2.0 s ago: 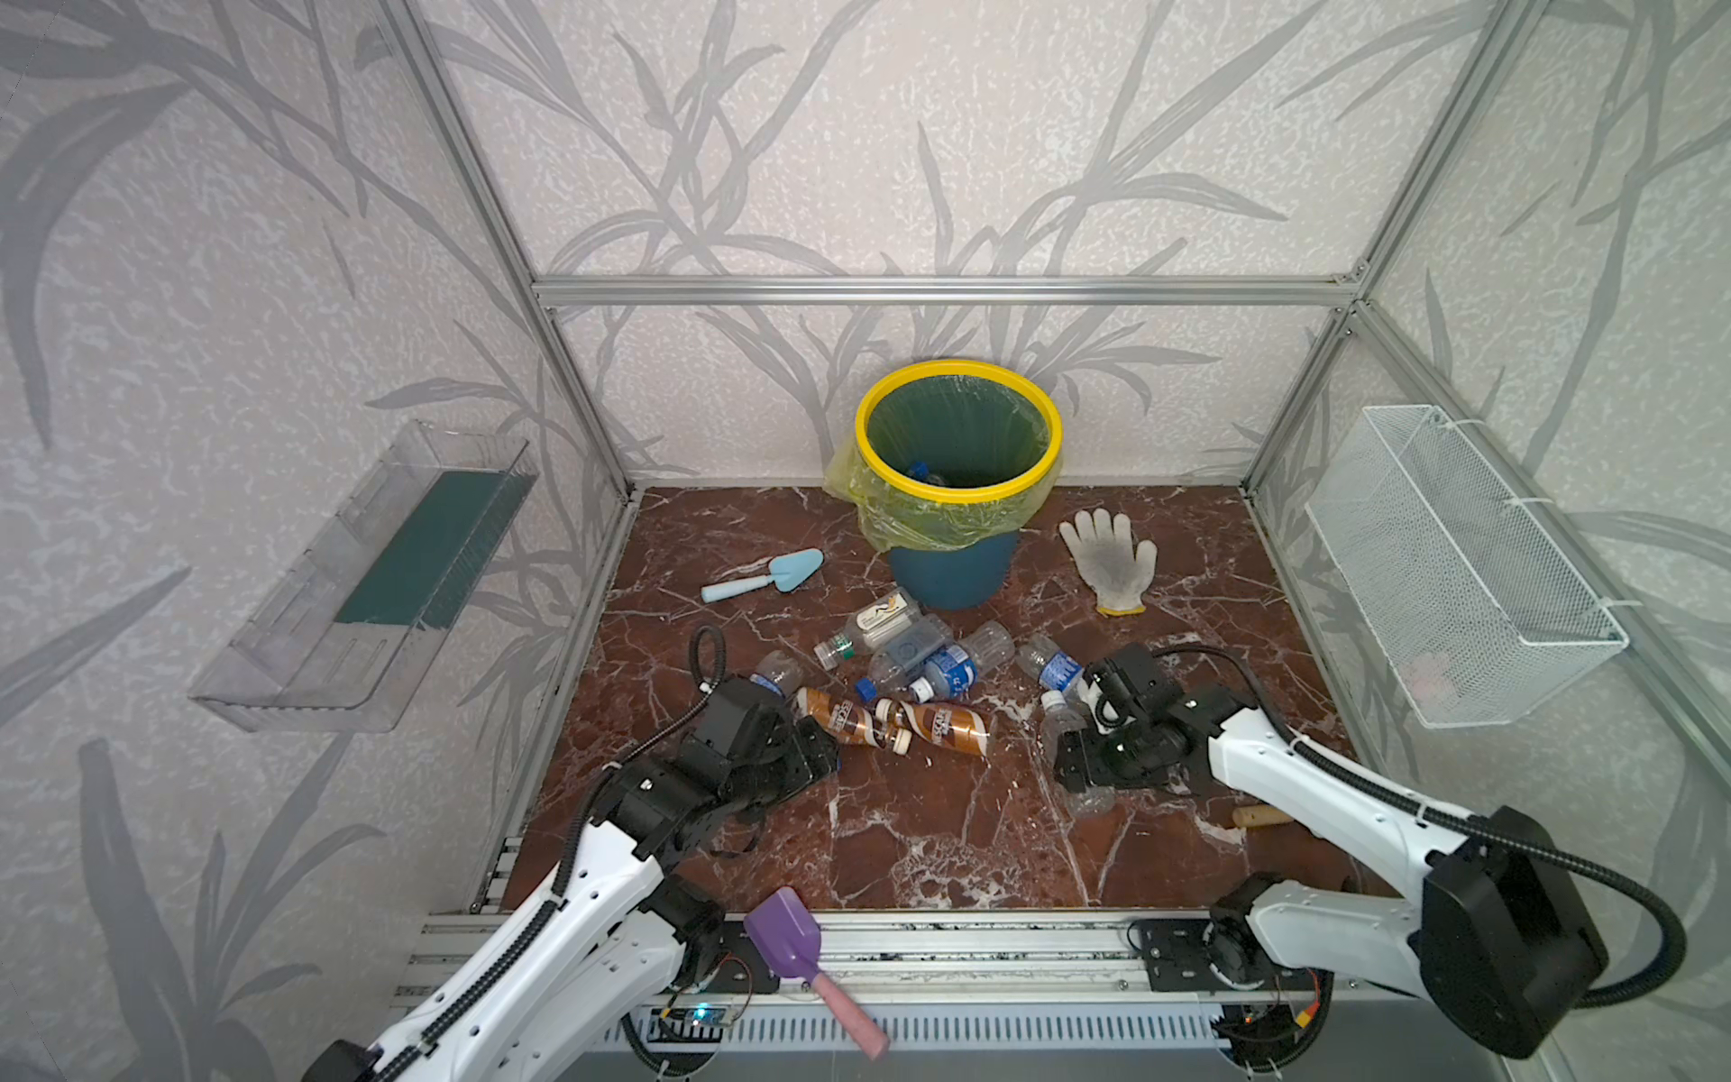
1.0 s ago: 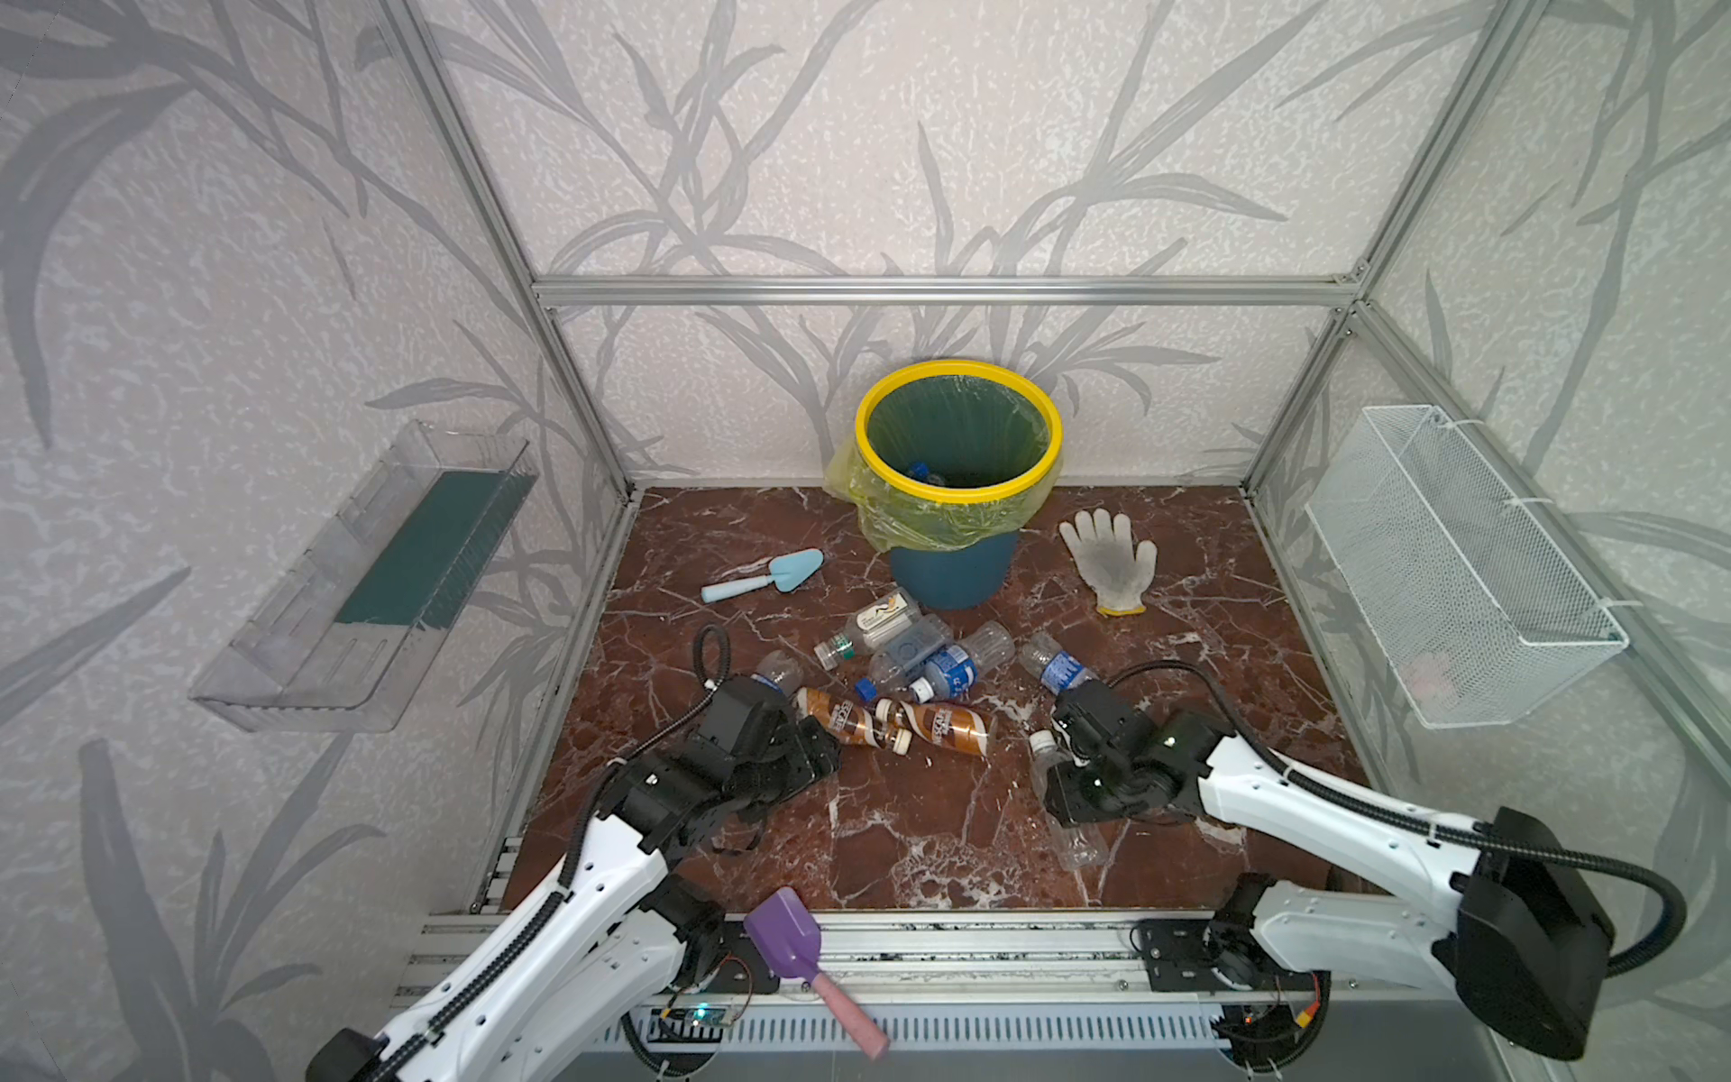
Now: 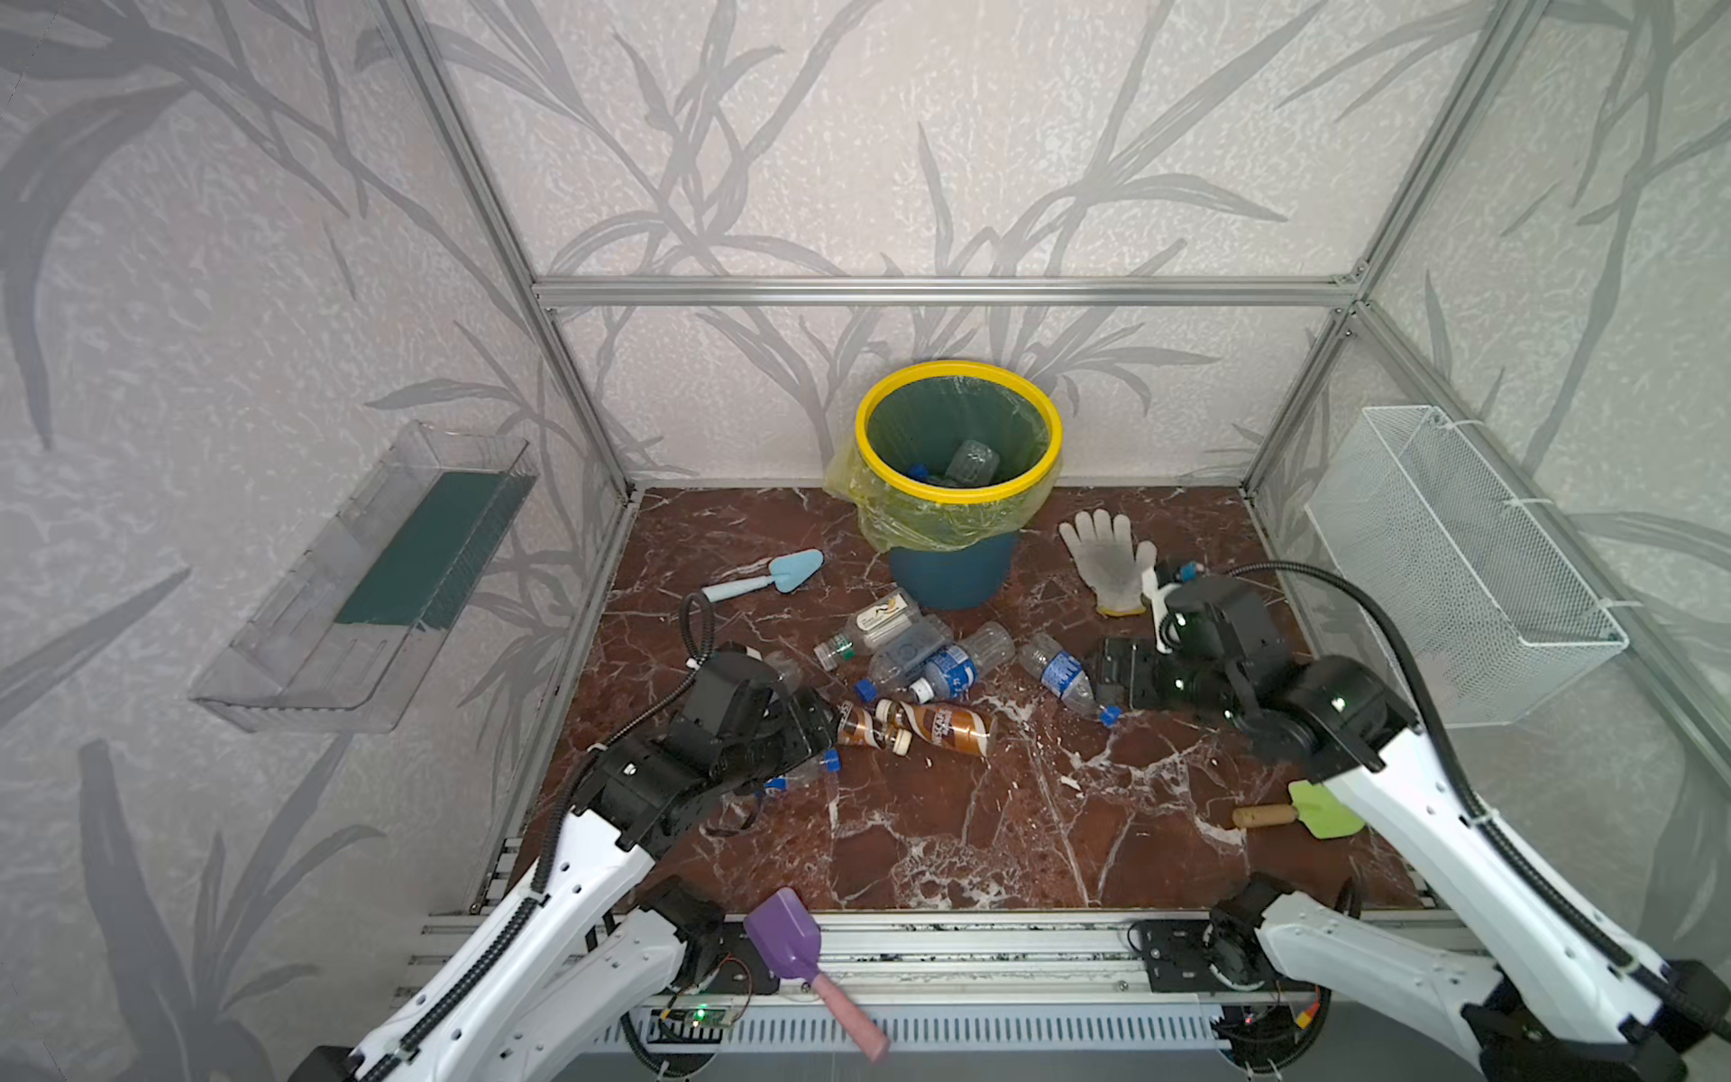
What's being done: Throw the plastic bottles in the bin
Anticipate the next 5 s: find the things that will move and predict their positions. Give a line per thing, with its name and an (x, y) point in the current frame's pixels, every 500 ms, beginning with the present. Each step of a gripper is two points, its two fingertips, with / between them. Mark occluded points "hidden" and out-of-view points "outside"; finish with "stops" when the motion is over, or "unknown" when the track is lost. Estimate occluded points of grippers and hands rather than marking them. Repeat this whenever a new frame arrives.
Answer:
clear bottle with blue label: (787, 771) (787, 771) (787, 771) (787, 771) (789, 775) (816, 793) (849, 806) (849, 803) (849, 841) stops
robot's left gripper: (785, 745)/(838, 714) (775, 758)/(829, 725) (751, 759)/(805, 734) (742, 745)/(769, 730) (751, 773)/(772, 759) (781, 796)/(809, 777) (810, 803)/(852, 781) (803, 760)/(848, 756) (800, 814)/(840, 808) (811, 806)/(871, 801) (819, 825)/(889, 842)
robot's right gripper: (1082, 659)/(1154, 662) (1063, 779)/(1123, 786) (1044, 780)/(1101, 788) stops

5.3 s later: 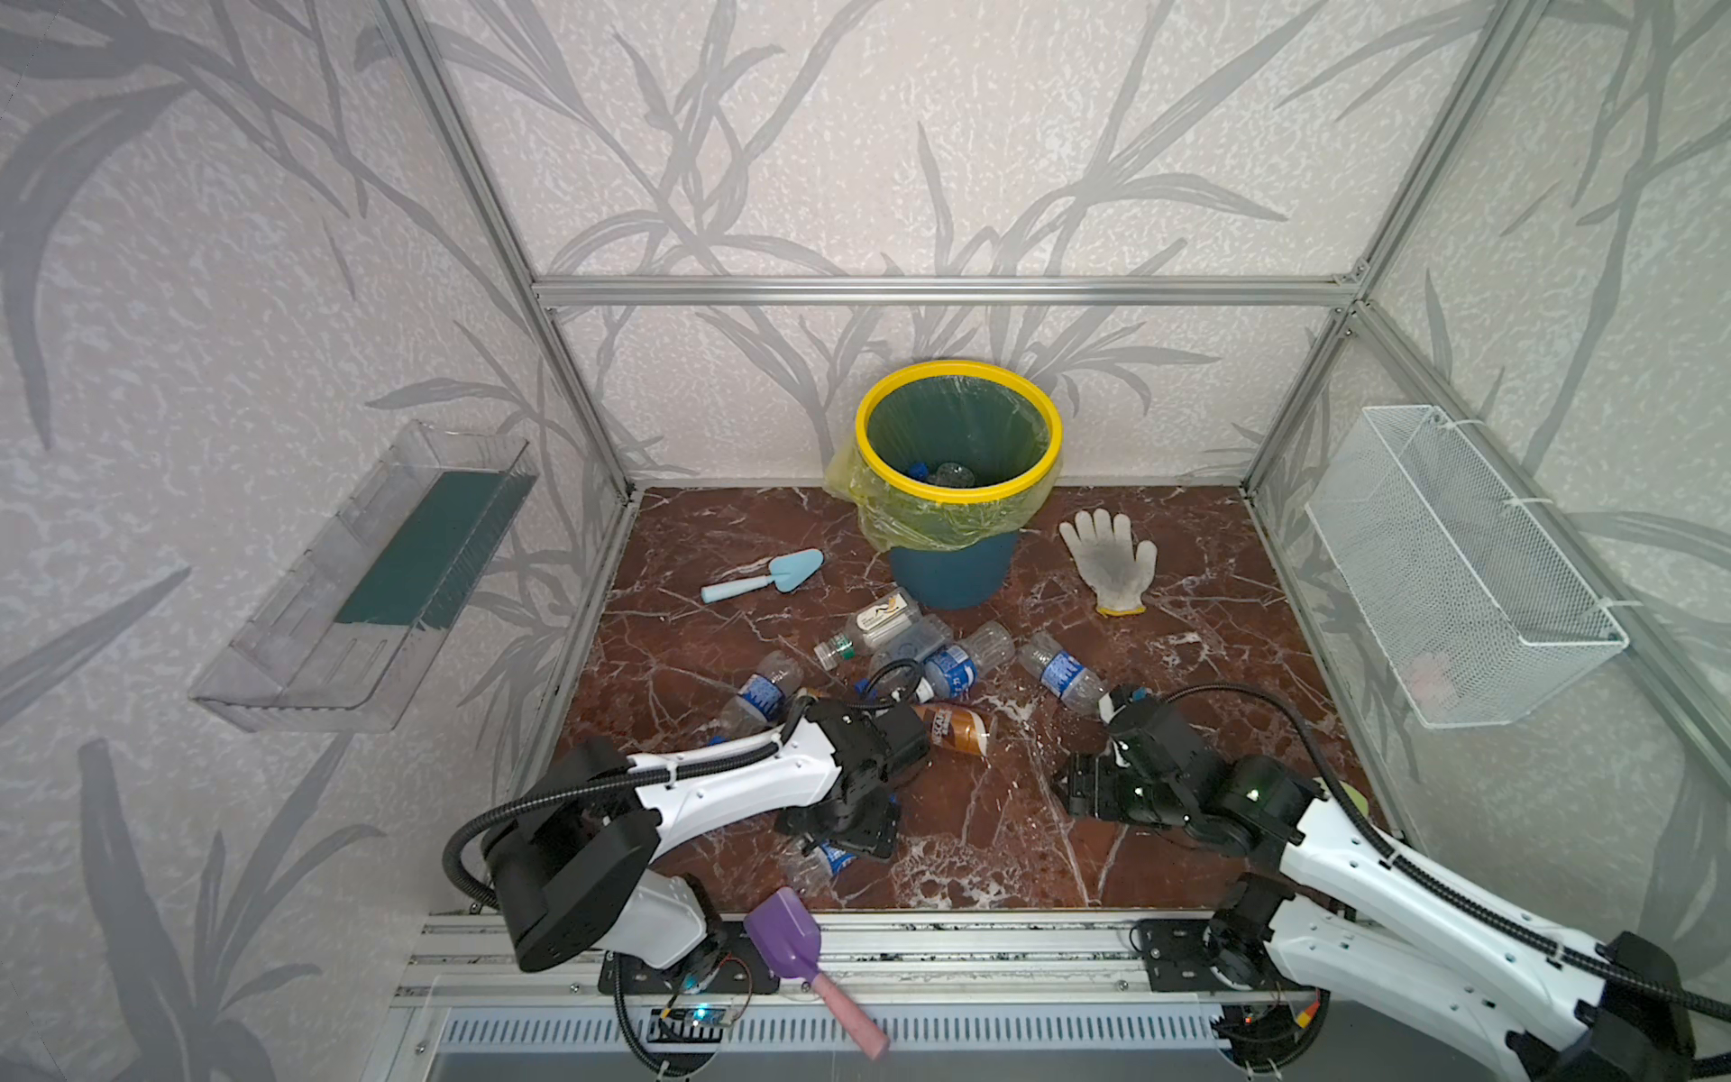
clear bottle with blue label: (844, 847) (859, 835) (864, 830) (863, 830) (861, 828) (878, 710) (922, 477) (961, 470) (984, 465) stops
robot's left gripper: (805, 830)/(874, 849) (837, 808)/(883, 816) (838, 813)/(901, 816) (841, 829)/(892, 830) (846, 829)/(884, 828) (835, 813)/(870, 812) (902, 425)/(963, 408) (772, 588)/(838, 573) (776, 712)/(833, 691) (786, 724)/(839, 701) (786, 732)/(837, 708)
robot's right gripper: (1052, 783)/(1107, 790) (1053, 784)/(1108, 791) (1054, 784)/(1109, 791) (1053, 786)/(1108, 793) (1043, 785)/(1092, 790) (1040, 782)/(1088, 787) (1046, 769)/(1096, 772) (1059, 768)/(1111, 771) (1069, 756)/(1123, 764) (1085, 725)/(1139, 734) (1075, 688)/(1128, 693)

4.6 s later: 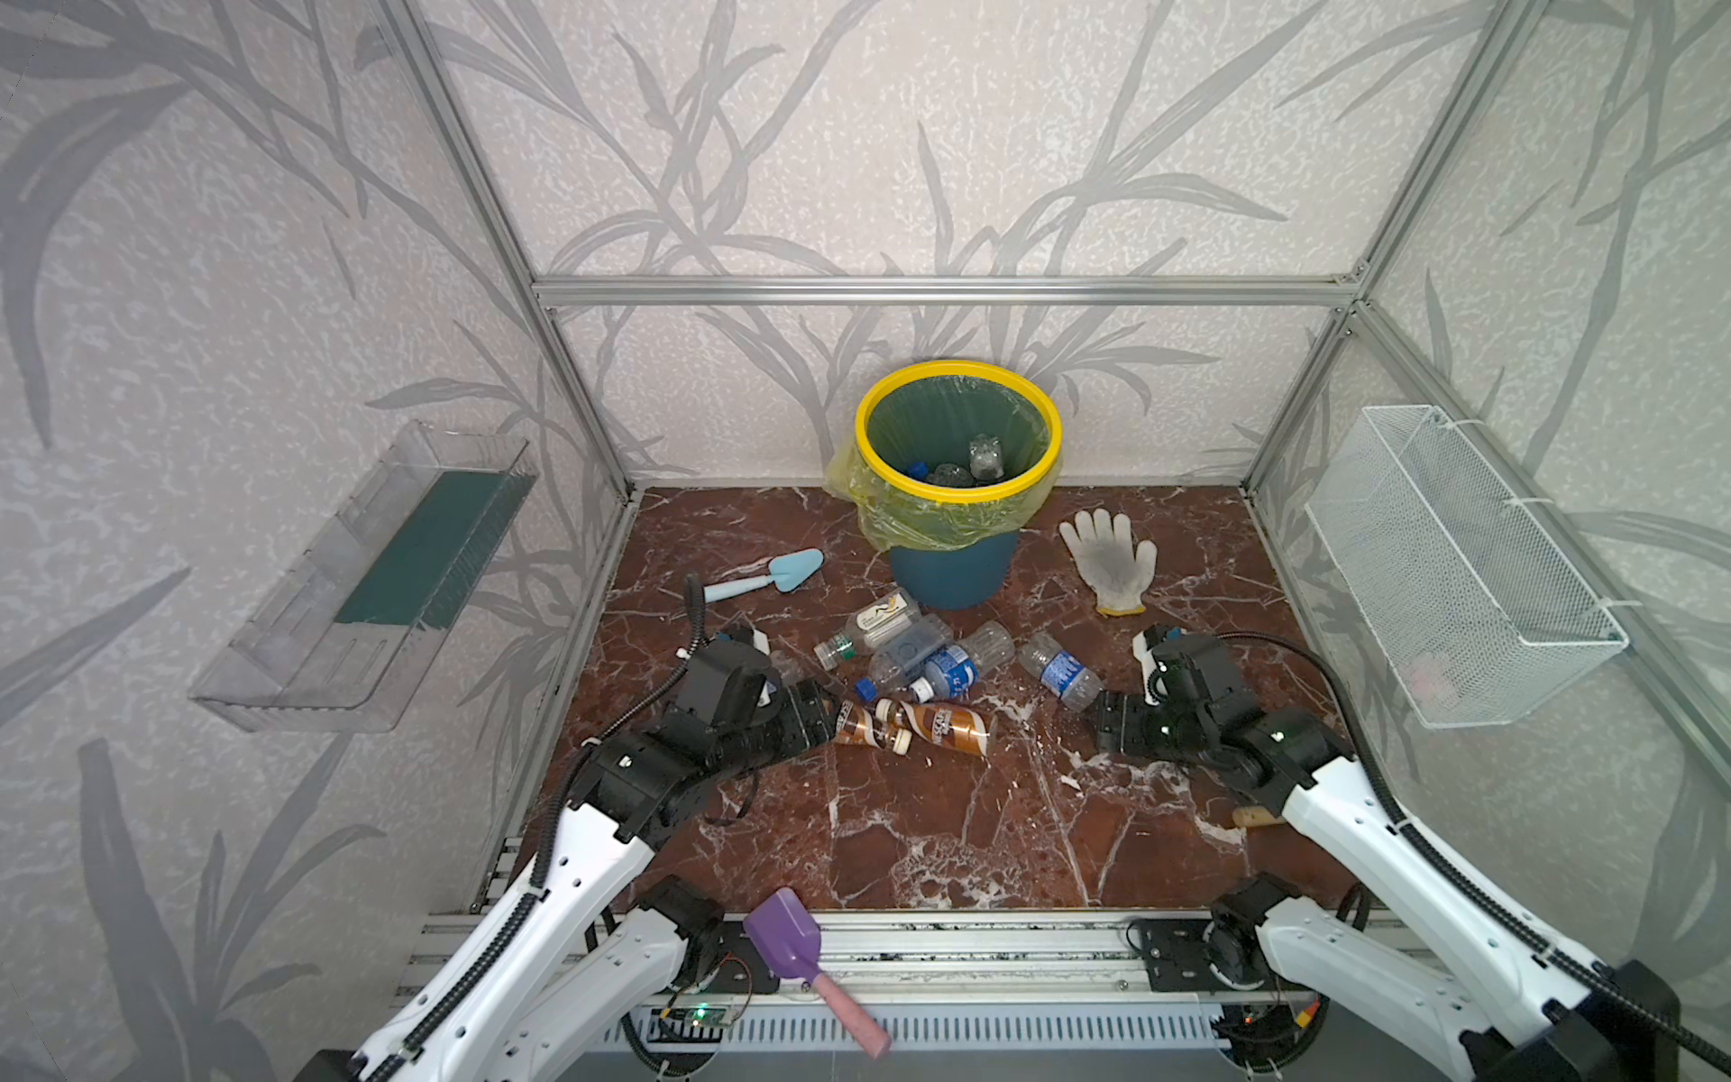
clear bottle with blue label: (1066, 676) (1066, 676) (1066, 676) (1069, 677) (1073, 675) (1081, 655) (1037, 482) (958, 436) (922, 478) stops
robot's left gripper: (787, 726)/(839, 703) (786, 733)/(837, 708) (789, 734)/(839, 708) (789, 736)/(839, 711) (791, 736)/(840, 711) (792, 740)/(841, 715) (798, 714)/(848, 690) (776, 710)/(828, 685) (754, 722)/(814, 697) (725, 718)/(787, 692) (718, 696)/(787, 676)
robot's right gripper: (1083, 717)/(1137, 726) (1074, 680)/(1127, 684) (1048, 653)/(1101, 649) (1039, 662)/(1087, 656) (1054, 702)/(1089, 698) (1073, 753)/(1102, 752) (1017, 451)/(1068, 456) (1021, 558)/(1092, 547) (1065, 709)/(1124, 710) (1053, 740)/(1103, 745) (1048, 753)/(1095, 758)

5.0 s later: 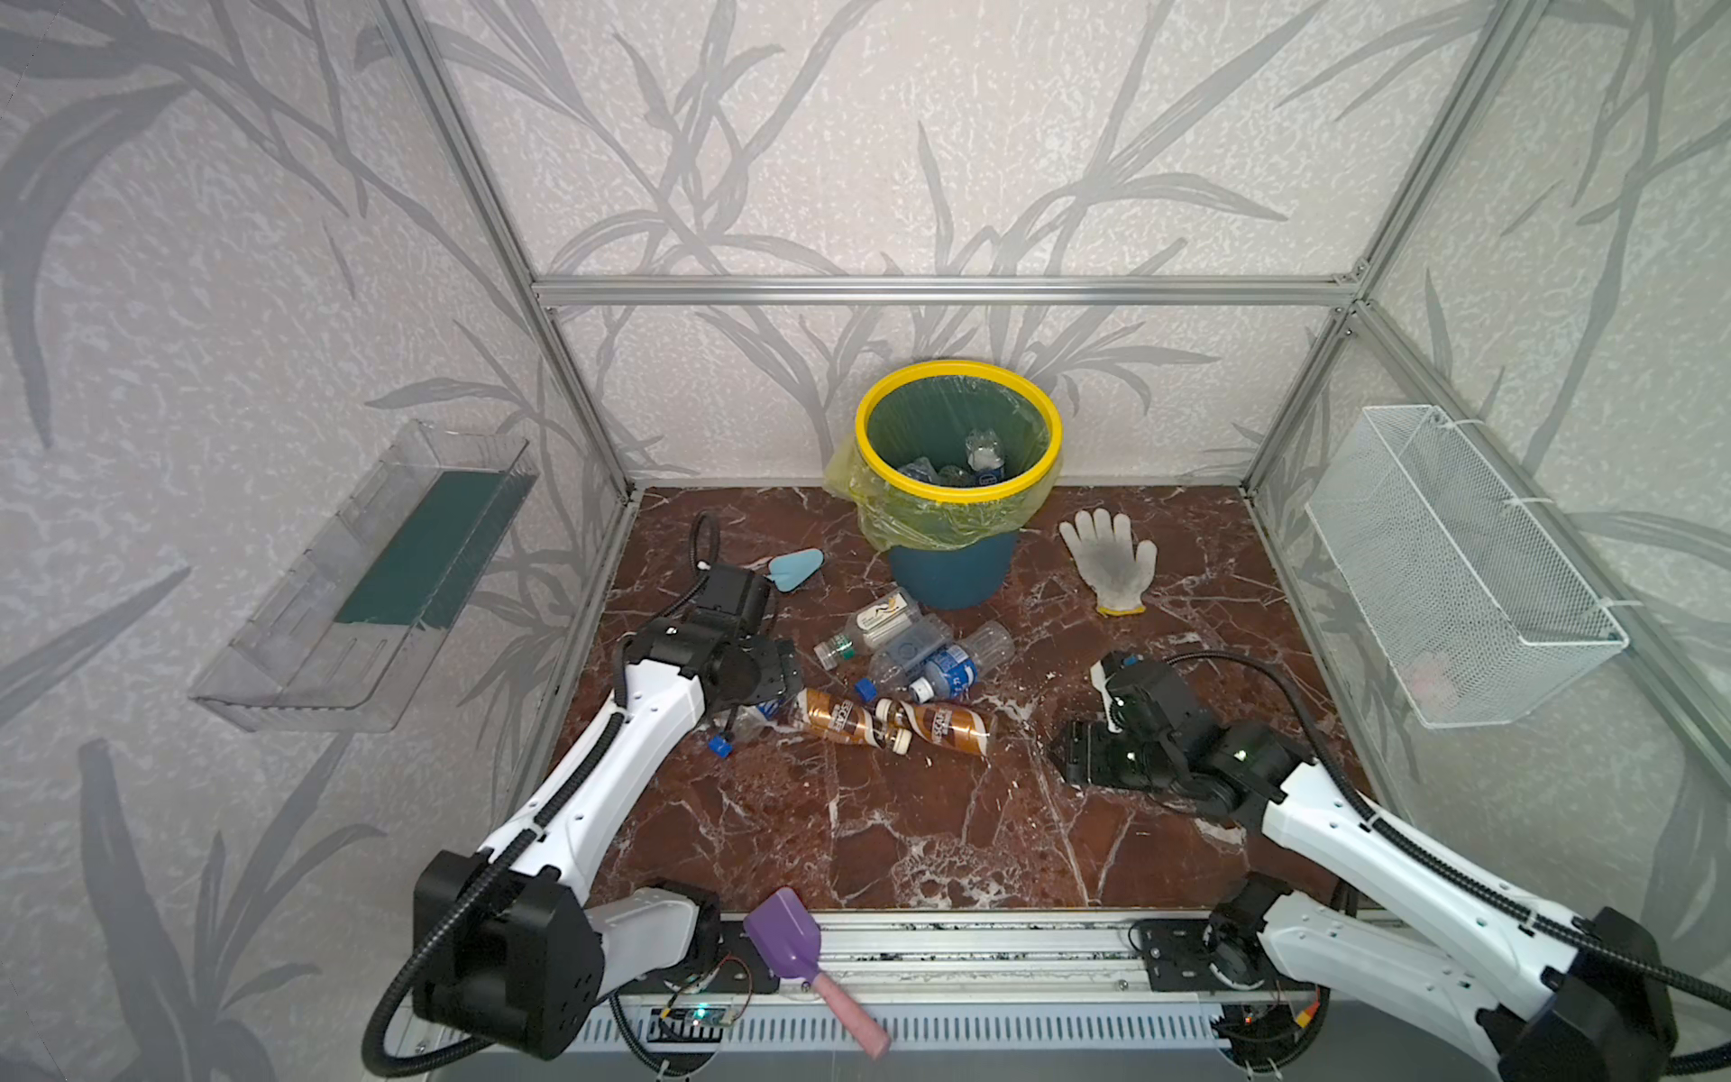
clear bottle with blue label: (760, 706) (760, 706) (760, 706) (763, 703) (760, 698) (757, 692) (759, 731) (774, 769) (809, 724) (929, 483) (949, 466)
robot's left gripper: (719, 695)/(788, 675) (721, 703)/(790, 690) (727, 703)/(788, 691) (730, 708)/(785, 696) (732, 704)/(785, 690) (740, 700)/(777, 691) (735, 742)/(771, 729) (760, 770)/(798, 754) (791, 739)/(827, 731) (852, 425)/(924, 405) (717, 652)/(789, 629)

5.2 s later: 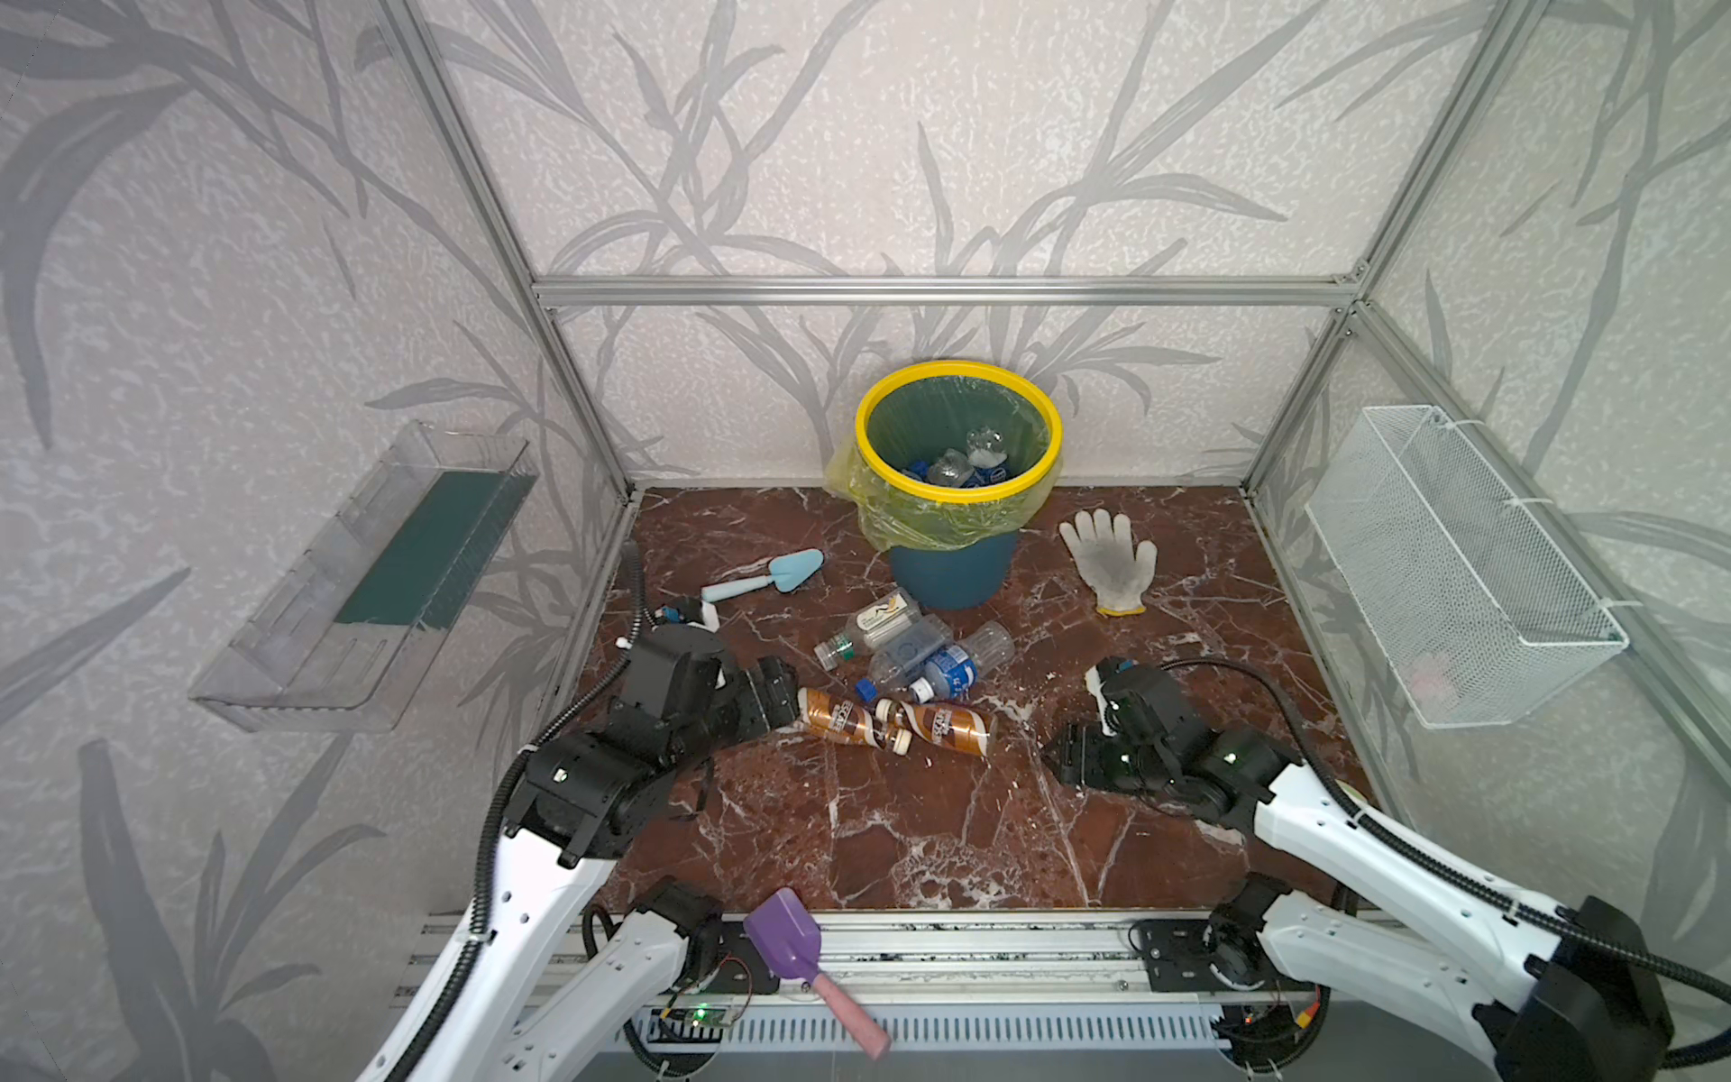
brown coffee bottle: (849, 720) (849, 720) (849, 720) (849, 720) (849, 720) (848, 722) (847, 725) (875, 760) (903, 791) (930, 813) (938, 817)
robot's left gripper: (725, 696)/(795, 672) (747, 722)/(810, 694) (757, 740)/(815, 708) (752, 738)/(806, 704) (738, 748)/(789, 711) stops
robot's right gripper: (1041, 755)/(1085, 763) (1029, 755)/(1072, 761) (977, 752)/(1019, 745) (902, 726)/(943, 706) (843, 732)/(880, 704) (814, 728)/(852, 692) (801, 742)/(833, 705) (815, 756)/(841, 727) (887, 801)/(914, 771) (904, 828)/(936, 787) (920, 833)/(949, 795)

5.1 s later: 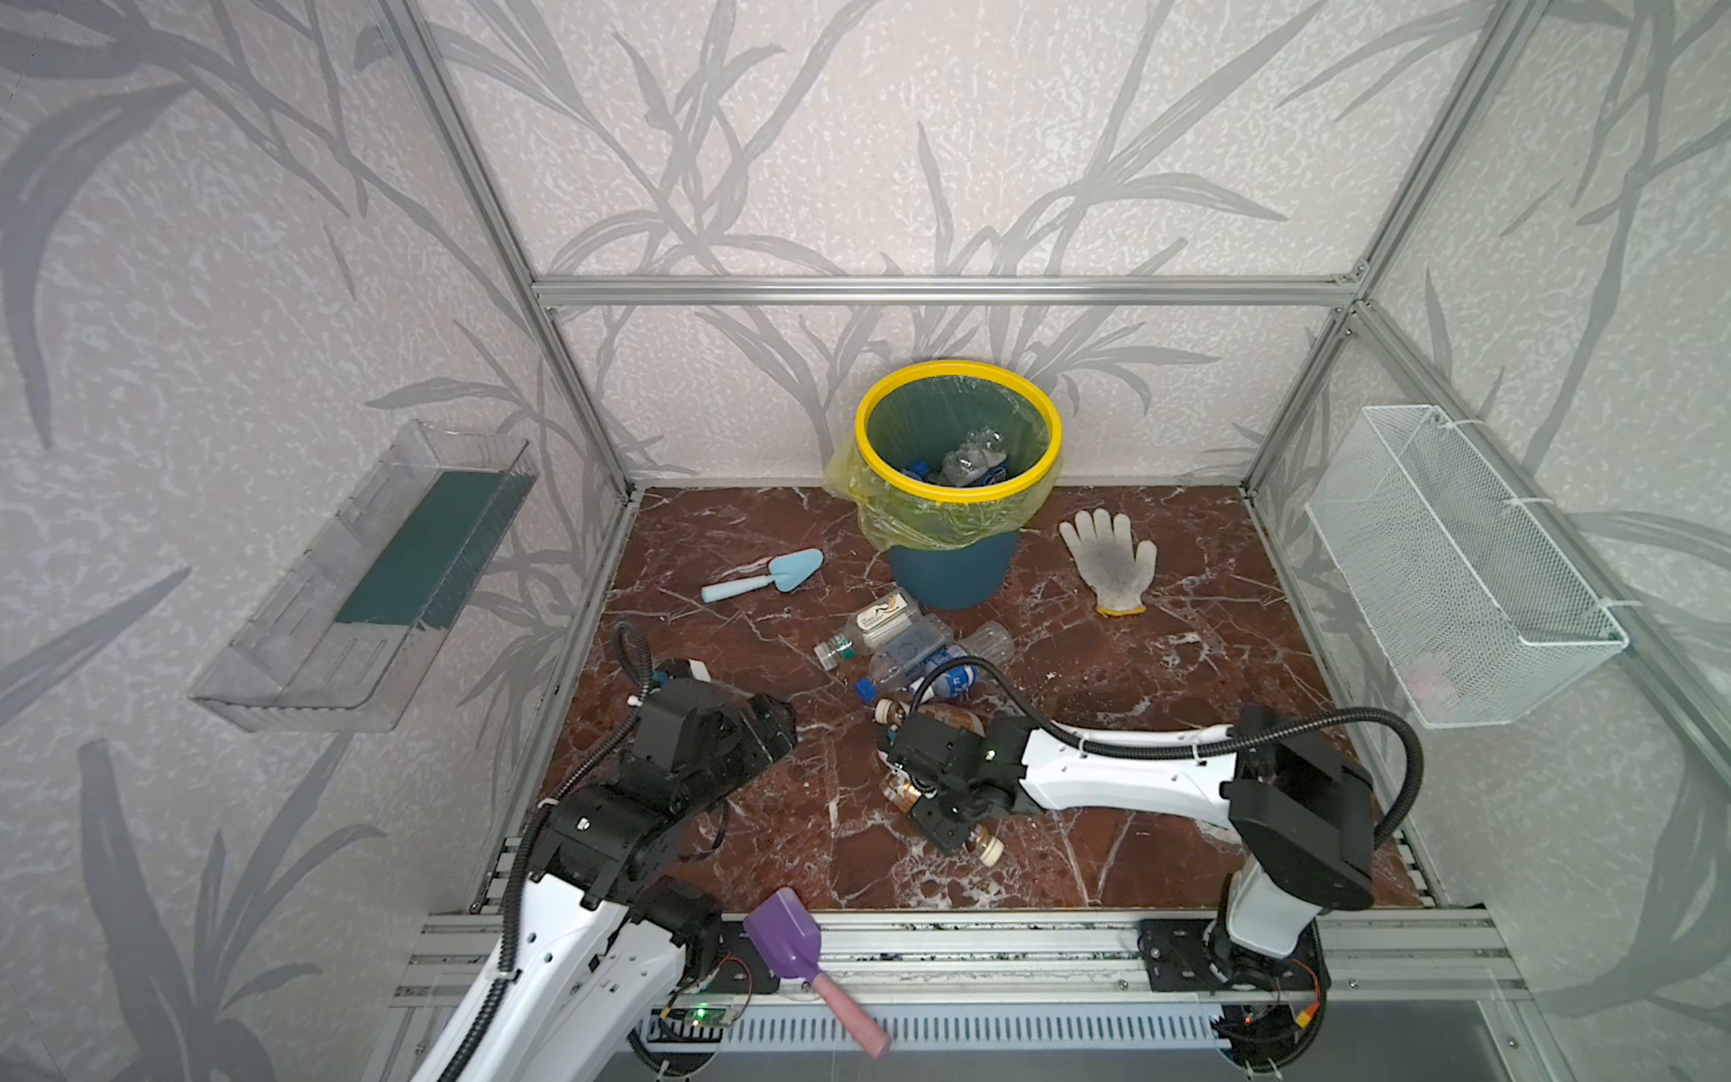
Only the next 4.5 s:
brown coffee bottle: (939, 817) (980, 806) (1022, 795) (991, 474) (923, 446) (903, 449) stops
robot's left gripper: (741, 748)/(792, 709) (745, 744)/(796, 706) (758, 740)/(810, 703) (766, 716)/(817, 680) (756, 727)/(808, 691) (759, 739)/(810, 702) (765, 751)/(815, 713) stops
robot's right gripper: (922, 831)/(949, 794) (947, 829)/(975, 798) (994, 785)/(1028, 765) (963, 397)/(1030, 398) (1100, 618)/(1168, 623) (1064, 729)/(1114, 740) (1008, 742)/(1055, 741) (943, 711)/(989, 692) (921, 734)/(963, 700) (926, 749)/(967, 709)

